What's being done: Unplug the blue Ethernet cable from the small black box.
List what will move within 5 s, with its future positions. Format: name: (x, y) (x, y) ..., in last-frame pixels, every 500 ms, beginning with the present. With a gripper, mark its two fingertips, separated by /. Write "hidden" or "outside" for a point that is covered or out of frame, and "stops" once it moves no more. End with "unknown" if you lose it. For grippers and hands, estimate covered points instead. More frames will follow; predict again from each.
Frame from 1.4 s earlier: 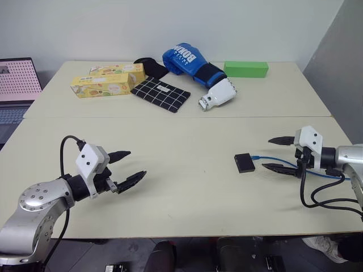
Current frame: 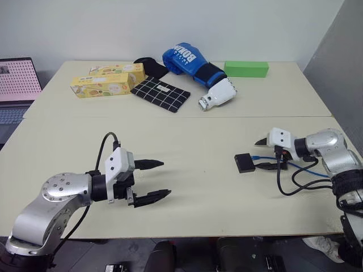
small black box: (244, 163) (242, 161) (221, 151) (199, 149) (190, 151) (186, 153) (181, 156) (178, 160) (177, 164) stops
blue Ethernet cable: (309, 172) (309, 172) (295, 163) (273, 155) (264, 152) (260, 152) (258, 152) (256, 154) (255, 156) stops
left gripper: (164, 163)/(171, 191) (168, 164)/(175, 191) (169, 154)/(179, 170) (179, 149)/(189, 159) (185, 147)/(190, 154) (184, 150)/(187, 154) (182, 154)/(184, 159) (180, 158)/(181, 164) (179, 162)/(180, 168) stops
right gripper: (254, 144)/(254, 165) (251, 151)/(252, 161) (231, 142)/(232, 147) (210, 137)/(211, 142) (200, 137)/(202, 142) (197, 138)/(198, 147) (195, 139)/(194, 155) (191, 141)/(189, 161) (187, 150)/(187, 168) (188, 153)/(187, 164) (189, 160)/(187, 165)

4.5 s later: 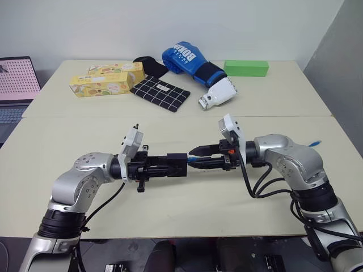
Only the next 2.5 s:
small black box: (177, 165) (176, 167) (161, 176) (153, 163) (124, 149) (108, 143)
blue Ethernet cable: (255, 156) (255, 158) (263, 169) (268, 167) (273, 168) (277, 169)
left gripper: (179, 163)/(180, 169) (179, 165)/(179, 171) (163, 175)/(163, 180) (155, 161)/(157, 166) (124, 147)/(128, 149) (106, 142)/(112, 143)
right gripper: (188, 153)/(187, 164) (189, 160)/(187, 165) (213, 159)/(212, 163) (228, 127)/(226, 132) (208, 134)/(204, 149) (192, 142)/(187, 163)

